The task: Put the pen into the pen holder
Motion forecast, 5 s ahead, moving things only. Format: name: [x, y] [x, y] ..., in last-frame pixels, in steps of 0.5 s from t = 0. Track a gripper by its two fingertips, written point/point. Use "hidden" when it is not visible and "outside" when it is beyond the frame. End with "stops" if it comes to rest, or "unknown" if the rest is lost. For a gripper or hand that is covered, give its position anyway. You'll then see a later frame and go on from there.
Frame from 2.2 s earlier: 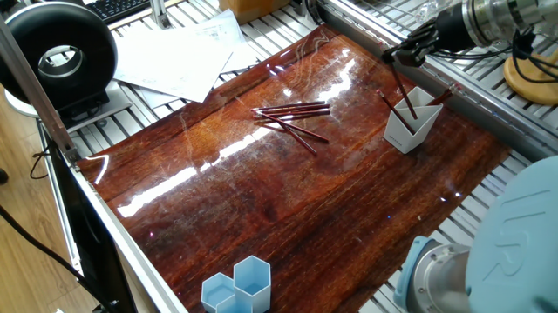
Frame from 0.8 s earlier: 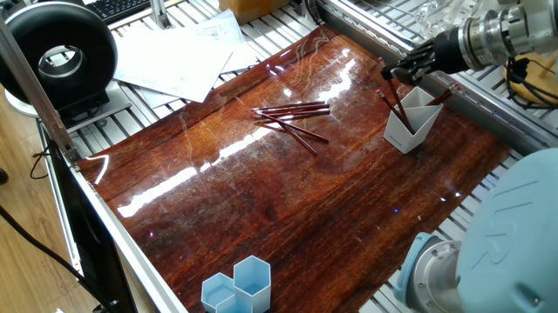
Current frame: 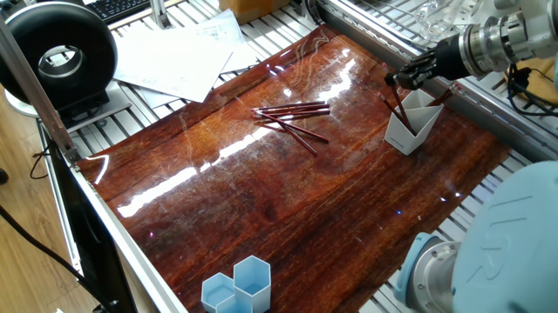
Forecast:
gripper: [386, 82]/[390, 78] [390, 88]/[396, 83] [400, 90]/[405, 85] [417, 93]/[422, 89] [450, 97]/[450, 96] [464, 110]/[464, 109] [462, 116]/[463, 116] [443, 108]/[444, 107] [427, 91]/[427, 91] [391, 73]/[391, 73] [394, 77]/[394, 77]

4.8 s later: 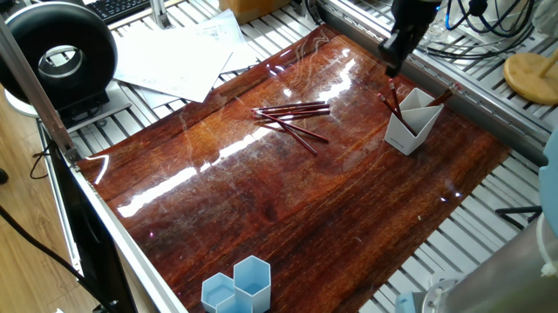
gripper: [389, 75]/[389, 75] [393, 76]/[393, 76] [387, 74]/[389, 73] [355, 65]/[361, 61] [350, 62]/[351, 61] [343, 64]/[346, 59] [310, 73]/[315, 68] [274, 91]/[280, 86] [271, 99]/[277, 92] [269, 100]/[274, 93] [274, 105]/[278, 97]

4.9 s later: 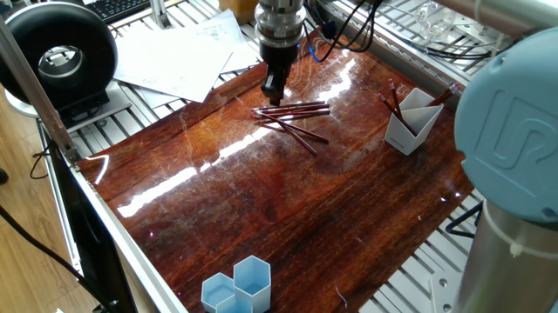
gripper: [274, 105]/[278, 97] [275, 111]/[279, 103] [292, 118]/[296, 109] [288, 122]/[293, 113] [289, 123]/[294, 115] [286, 123]/[291, 115] [284, 124]/[289, 115] [283, 125]/[288, 117] stops

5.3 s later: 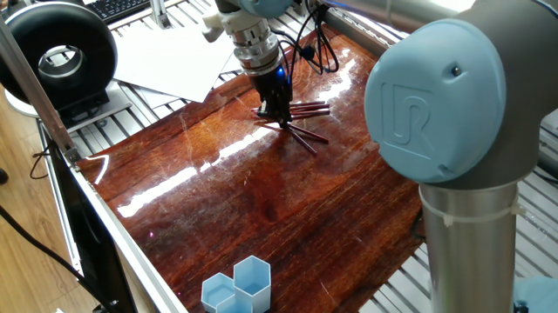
dark red pencil: [294, 127] [294, 127] [294, 127] [294, 127] [295, 124] [301, 118] [320, 107] [320, 103] [322, 101] [356, 96] [353, 89]
gripper: [285, 128]/[289, 121] [286, 129]/[290, 121] [287, 129]/[291, 122] [288, 127]/[290, 123] [290, 124]/[291, 122] [295, 117]/[295, 116] [317, 104]/[318, 104] [316, 102]/[316, 102] [318, 100]/[318, 100] [352, 94]/[352, 94] [352, 88]/[352, 87]

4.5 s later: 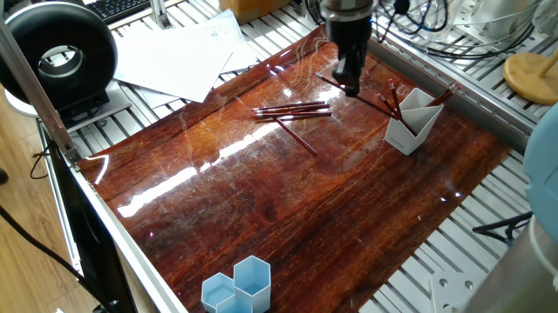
dark red pencil: [356, 96] [353, 89] [370, 86] [386, 80] [393, 79] [387, 75] [391, 73] [392, 79] stops
gripper: [351, 94]/[352, 94] [352, 88]/[352, 88] [358, 81]/[359, 81] [383, 79]/[383, 78] [388, 77]/[389, 76] [381, 74]/[381, 74] [387, 72]/[388, 72] [390, 79]/[390, 79] stops

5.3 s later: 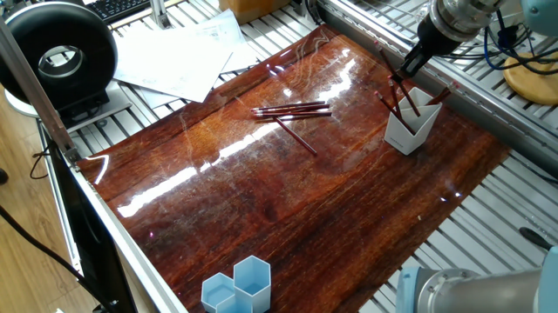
dark red pencil: [398, 79] [398, 80] [402, 83] [400, 83] [397, 84] [396, 88] [395, 91] [396, 96] [398, 110] stops
gripper: [395, 79]/[396, 78] [396, 79]/[397, 79] [398, 80]/[398, 80] [398, 82]/[398, 82] [395, 83]/[395, 83] [394, 88]/[394, 87] [393, 90]/[393, 90] [392, 100]/[399, 94] [399, 106]/[406, 99] [417, 111]/[420, 107] [428, 116]/[428, 115]

